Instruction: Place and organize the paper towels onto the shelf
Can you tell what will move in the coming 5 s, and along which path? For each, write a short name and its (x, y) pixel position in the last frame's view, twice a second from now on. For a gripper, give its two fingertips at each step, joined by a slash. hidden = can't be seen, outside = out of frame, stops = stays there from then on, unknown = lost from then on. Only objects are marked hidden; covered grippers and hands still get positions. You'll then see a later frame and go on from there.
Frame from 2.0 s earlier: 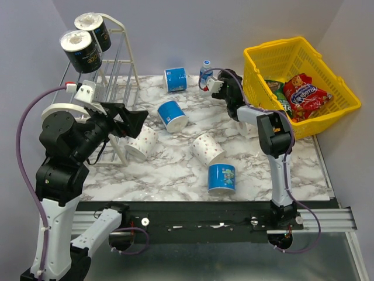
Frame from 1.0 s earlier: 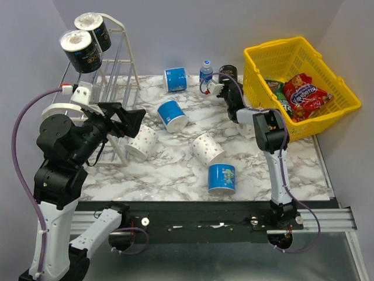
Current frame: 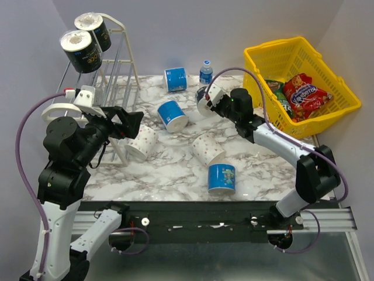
black-wrapped paper roll: (206, 101) (195, 133) (182, 178) (181, 180) (181, 180) (181, 180) (181, 180) (181, 180) (180, 180) (178, 178) (178, 150)
robot's left gripper: (121, 107)/(143, 112) (105, 104)/(130, 109) (106, 117)/(131, 122) (119, 127)/(141, 132) (162, 154)/(178, 162) (186, 170)/(201, 182) (183, 174)/(197, 185) (185, 177)/(195, 184) (184, 178)/(194, 184) (183, 178)/(190, 183) (186, 151)/(192, 154)
robot's right gripper: (211, 103)/(215, 98) (203, 129)/(207, 125) (186, 168)/(190, 165) (184, 156)/(197, 150) (227, 134)/(247, 129) (246, 141)/(265, 137) (249, 143)/(268, 139) (248, 143)/(267, 139) (251, 144)/(270, 140) stops

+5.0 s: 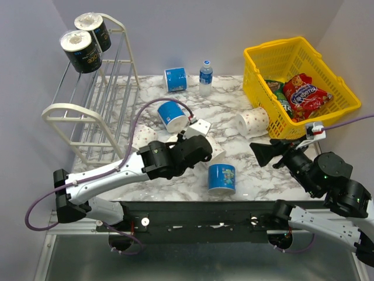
black-wrapped paper roll: (178, 150) (131, 91) (99, 67) (86, 68) (84, 69) (82, 70) (78, 71) (73, 71) stops
robot's left gripper: (186, 151)/(192, 154) (149, 80)/(158, 81) (103, 63)/(113, 63) (92, 64)/(101, 64) (90, 66)/(99, 67) (84, 64)/(98, 65) (81, 60)/(95, 60) (77, 54)/(92, 54) (74, 53)/(90, 52) (105, 63)/(134, 67) (143, 120)/(165, 130)
robot's right gripper: (252, 143)/(271, 139) (255, 145)/(272, 140) (257, 147)/(274, 142) (256, 146)/(274, 140) (255, 144)/(274, 138) (256, 142)/(275, 136) (257, 140)/(277, 134) (257, 139)/(277, 134) (257, 139)/(277, 133) (242, 141)/(263, 135) (222, 157)/(241, 152)

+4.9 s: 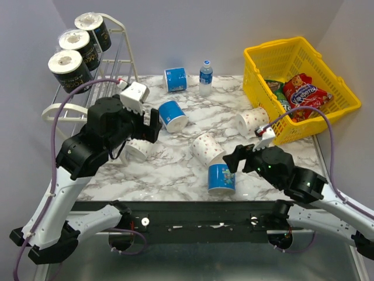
blue-wrapped paper roll: (221, 179) (221, 179) (221, 179) (221, 179) (222, 179) (223, 176) (223, 174) (194, 172) (179, 175) stops
robot's left gripper: (141, 115)/(163, 124) (159, 132)/(177, 141) (172, 145)/(188, 156) (205, 172)/(217, 190) (211, 175)/(224, 191) (214, 176)/(223, 187) (210, 171)/(219, 180) (175, 166)/(185, 169) (164, 163)/(184, 167) (183, 167)/(201, 176) (181, 172)/(196, 181)
robot's right gripper: (224, 156)/(244, 151) (218, 165)/(236, 157) (221, 175)/(239, 170) (247, 147)/(263, 148) (260, 145)/(275, 146) (260, 145)/(275, 147) (261, 145)/(276, 147) (258, 148)/(272, 149) (258, 148)/(271, 149) (258, 149)/(272, 150) (261, 151)/(275, 152)

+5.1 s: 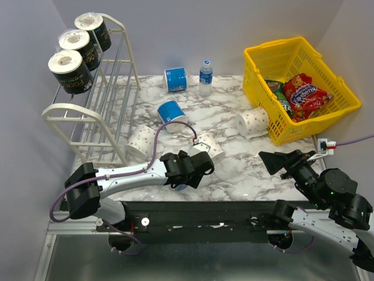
blue-wrapped paper roll: (178, 176) (183, 163) (168, 113) (144, 78) (131, 71) (127, 72) (124, 72) (121, 72) stops
robot's left gripper: (181, 173)/(195, 181) (183, 167)/(191, 172) (177, 113)/(185, 117) (151, 76)/(159, 80) (141, 70)/(148, 74) (136, 72)/(143, 76) (134, 71)/(141, 75) (124, 66)/(133, 71) (121, 64)/(132, 70) (140, 67)/(145, 70) (140, 74)/(140, 74)
robot's right gripper: (261, 151)/(275, 152) (260, 151)/(274, 152) (260, 151)/(274, 152) (257, 149)/(273, 149) (258, 146)/(276, 146) (260, 144)/(278, 144) (262, 143)/(279, 143) stops

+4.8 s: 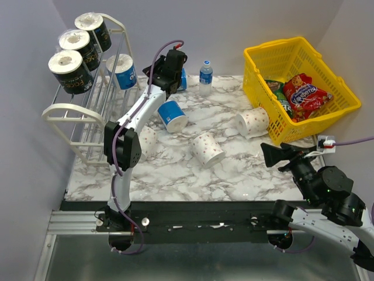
blue-wrapped paper roll: (121, 71) (118, 70) (115, 70) (112, 70) stops
robot's left gripper: (144, 71)/(144, 71) (134, 73)/(134, 73) (126, 78)/(126, 78) (125, 77)/(125, 77) (147, 66)/(155, 73) (172, 100)/(184, 113) (172, 110)/(181, 123) (168, 113)/(175, 123) (170, 113)/(174, 118) (169, 105)/(180, 114) (169, 113)/(177, 124)
robot's right gripper: (263, 143)/(282, 142) (264, 140)/(283, 139) (267, 134)/(287, 132) (267, 134)/(287, 133) (261, 136)/(282, 134) (275, 139)/(293, 138) (283, 141)/(300, 140) (283, 140)/(301, 139) (283, 140)/(301, 139) (288, 142)/(304, 141) (288, 143)/(304, 141)

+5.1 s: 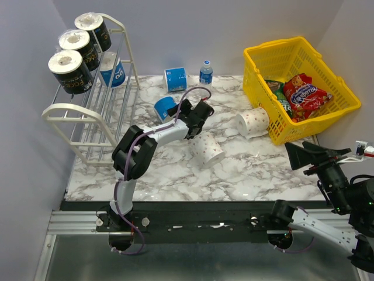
blue-wrapped paper roll: (169, 112) (167, 109) (167, 108) (179, 111) (179, 117) (175, 122) (175, 122) (175, 122) (170, 117) (160, 106) (143, 99)
robot's left gripper: (168, 111)/(176, 122) (163, 108)/(171, 118) (162, 105)/(167, 112) (169, 106)/(175, 112) (170, 111)/(178, 115) (164, 102)/(180, 108) (179, 112)/(192, 122) (178, 115)/(188, 124) (176, 117)/(184, 123) (167, 110)/(174, 115) (151, 97)/(157, 103)
robot's right gripper: (288, 142)/(304, 141) (288, 139)/(305, 138) (286, 138)/(304, 137) (287, 139)/(304, 137) (294, 142)/(309, 140) (294, 142)/(309, 140) (291, 144)/(305, 142) (291, 145)/(305, 143) (293, 145)/(307, 143) (290, 144)/(305, 142) (300, 138)/(317, 138)

